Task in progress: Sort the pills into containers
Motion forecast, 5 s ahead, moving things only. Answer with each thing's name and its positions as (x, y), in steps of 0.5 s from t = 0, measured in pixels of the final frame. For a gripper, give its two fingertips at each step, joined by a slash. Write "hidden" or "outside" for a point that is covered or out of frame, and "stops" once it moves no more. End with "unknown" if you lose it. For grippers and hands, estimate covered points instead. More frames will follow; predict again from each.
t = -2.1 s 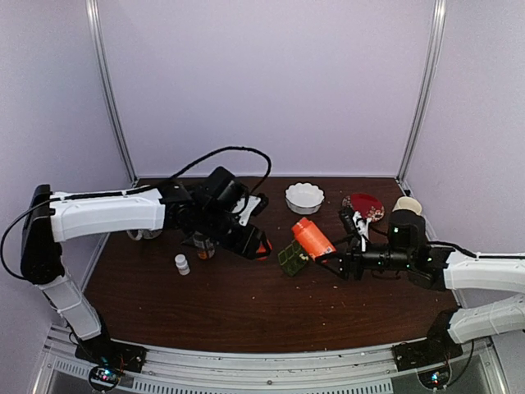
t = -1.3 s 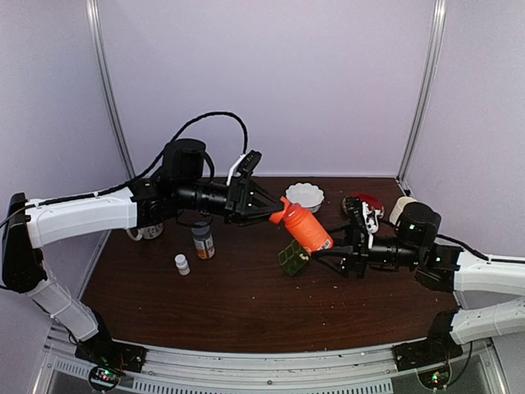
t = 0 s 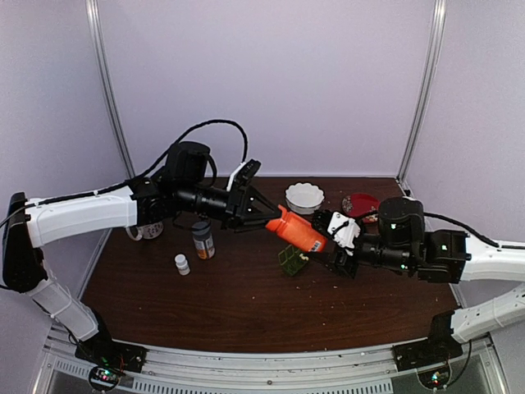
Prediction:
orange pill bottle: (300, 232) (300, 231) (300, 230) (301, 231) (305, 229) (308, 226) (307, 229) (304, 234) (300, 241) (296, 239) (307, 220)
orange bottle cap: (276, 218) (278, 216) (280, 214) (280, 215) (282, 214) (283, 213) (283, 217) (279, 224) (274, 231) (270, 229) (283, 206)
robot's left gripper: (273, 224)/(280, 216) (276, 220)/(283, 209) (277, 219)/(284, 214) (278, 216)/(277, 227) (292, 200)/(291, 207) (285, 212)/(289, 208) (279, 228)/(286, 220) (278, 221)/(280, 225) (279, 221)/(268, 249) (282, 212)/(265, 256) (252, 180)/(259, 229)
robot's right gripper: (306, 253)/(316, 230) (307, 247)/(320, 224) (307, 248)/(316, 229) (306, 256)/(307, 244) (317, 245)/(319, 228) (314, 245)/(321, 222) (314, 250)/(321, 224) (310, 255)/(313, 232) (309, 266)/(308, 245) (305, 260)/(305, 238) (318, 247)/(322, 224)

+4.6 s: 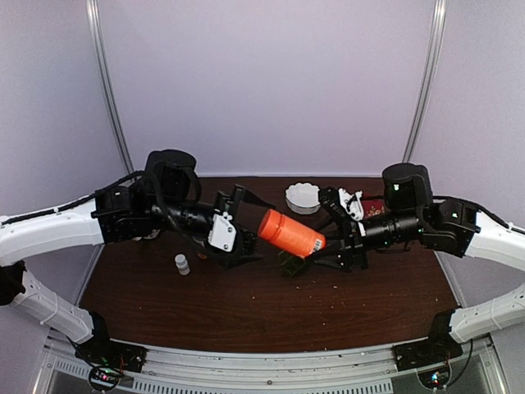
orange pill bottle: (295, 236) (312, 214) (300, 216) (292, 217) (285, 219) (285, 220) (284, 220) (284, 220) (283, 220) (282, 226) (283, 235)
orange bottle cap: (269, 225) (288, 200) (276, 203) (267, 206) (259, 209) (260, 210) (259, 211) (258, 210) (257, 210) (257, 214) (257, 226)
robot's left gripper: (274, 207)/(262, 257) (249, 174)/(261, 214) (252, 200)/(264, 195) (259, 206)/(266, 193) (259, 212)/(267, 201) (257, 215)/(266, 205) (258, 215)/(266, 206) (258, 215)/(265, 207) (258, 213)/(263, 206) (260, 208)/(260, 219) (265, 214)/(255, 241)
robot's right gripper: (306, 259)/(307, 236) (319, 239)/(324, 215) (308, 238)/(315, 212) (297, 237)/(304, 212) (293, 239)/(300, 214) (294, 240)/(300, 215) (292, 241)/(298, 216) (292, 242)/(299, 216) (291, 241)/(297, 216) (291, 246)/(295, 223) (293, 256)/(295, 233)

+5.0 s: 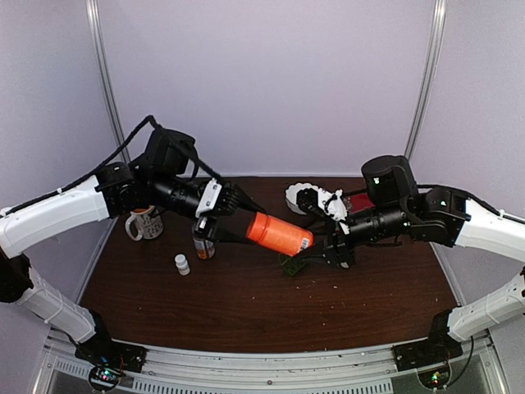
orange pill bottle: (283, 236) (284, 237) (284, 233) (293, 224) (294, 217) (289, 219) (286, 221) (285, 221) (282, 222) (281, 225) (280, 231)
orange bottle cap: (257, 227) (258, 229) (258, 225) (267, 213) (268, 205) (262, 209) (260, 211) (260, 211) (255, 213) (255, 215) (253, 222)
robot's left gripper: (265, 215)/(256, 242) (268, 219)/(257, 239) (270, 208)/(253, 240) (235, 169)/(244, 227) (238, 177)/(249, 188) (254, 202)/(264, 196) (255, 210)/(266, 203) (258, 213)/(264, 208) (256, 212)/(261, 210) (257, 208)/(256, 222) (257, 212)/(251, 238)
robot's right gripper: (294, 258)/(295, 234) (296, 257)/(298, 234) (293, 254)/(295, 231) (305, 246)/(308, 221) (304, 238)/(310, 212) (296, 242)/(302, 216) (295, 241)/(301, 216) (293, 242)/(299, 217) (291, 243)/(296, 218) (291, 246)/(294, 221) (291, 252)/(292, 227)

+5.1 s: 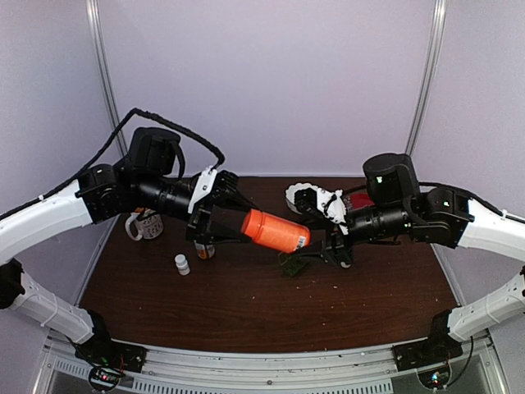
orange pill bottle: (279, 233) (278, 235) (278, 235) (278, 235) (279, 240) (262, 213) (256, 222) (252, 235) (252, 242) stops
orange bottle cap: (252, 224) (249, 225) (250, 225) (250, 226) (253, 230) (245, 203) (248, 210) (248, 221) (250, 228) stops
robot's left gripper: (257, 213)/(251, 240) (266, 207)/(252, 256) (265, 206)/(253, 253) (266, 214)/(257, 247) (266, 219)/(259, 246) (250, 199)/(258, 215) (248, 216)/(259, 226) (245, 226)/(257, 236) (238, 215)/(261, 234) (171, 185)/(202, 194) (166, 196)/(197, 204)
robot's right gripper: (291, 254)/(292, 228) (290, 256)/(291, 231) (291, 257)/(292, 232) (291, 256)/(292, 232) (291, 261)/(293, 234) (305, 241)/(318, 217) (316, 233)/(335, 216) (315, 238)/(335, 223) (298, 247)/(316, 231) (252, 234)/(273, 221) (240, 233)/(261, 223)

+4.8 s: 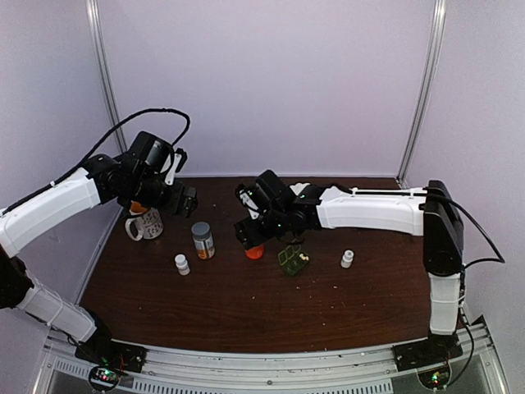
orange pill bottle: (253, 242) (253, 242) (253, 242) (254, 240) (270, 233) (298, 224) (318, 220) stops
orange bottle cap: (253, 228) (253, 228) (252, 228) (254, 226) (270, 219) (298, 211) (318, 207) stops
labelled pill bottle with grey cap: (203, 240) (203, 240) (203, 240) (203, 240) (203, 240) (203, 240) (203, 240) (203, 240) (203, 240) (220, 217) (237, 190)
robot's left gripper: (165, 196)/(196, 204) (167, 198)/(198, 205) (169, 198)/(200, 206) (170, 200)/(201, 209) (174, 203)/(203, 212) (180, 209)/(207, 219) (183, 216)/(210, 227) (185, 227)/(211, 239) (192, 227)/(209, 235) (203, 217)/(216, 222) (219, 174)/(227, 176)
robot's right gripper: (240, 236)/(263, 224) (243, 232)/(267, 221) (245, 233)/(268, 221) (248, 234)/(263, 227) (272, 201)/(288, 194) (313, 209)/(328, 205) (311, 215)/(334, 209) (314, 199)/(344, 191) (319, 201)/(347, 193) (303, 203)/(330, 192) (297, 192)/(322, 181)

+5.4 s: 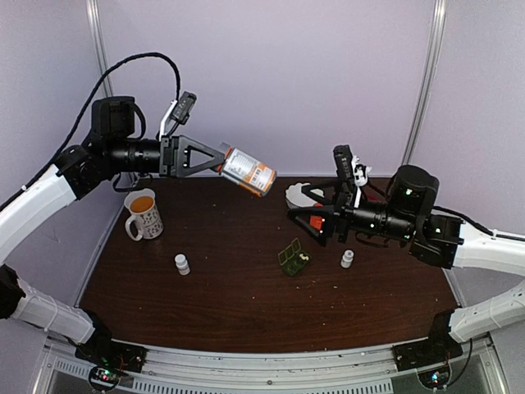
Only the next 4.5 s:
labelled pill bottle with grey cap: (244, 170) (247, 170) (248, 172) (252, 182) (257, 194) (262, 207) (256, 218) (248, 229) (246, 230) (248, 224)
robot's left gripper: (221, 159)/(223, 158) (225, 160)/(224, 158) (225, 163)/(223, 160) (225, 163)/(223, 161) (229, 192)/(230, 179) (227, 174)/(226, 159) (211, 183)/(205, 229) (218, 204)/(208, 257) (219, 215)/(213, 249) (226, 207)/(221, 232)
robot's right gripper: (289, 212)/(304, 189) (267, 204)/(285, 175) (257, 196)/(273, 169) (254, 200)/(265, 180) (260, 221)/(272, 194) (271, 232)/(283, 206) (282, 238)/(287, 220) (268, 252)/(268, 235) (260, 252)/(261, 237) (264, 246)/(265, 228)

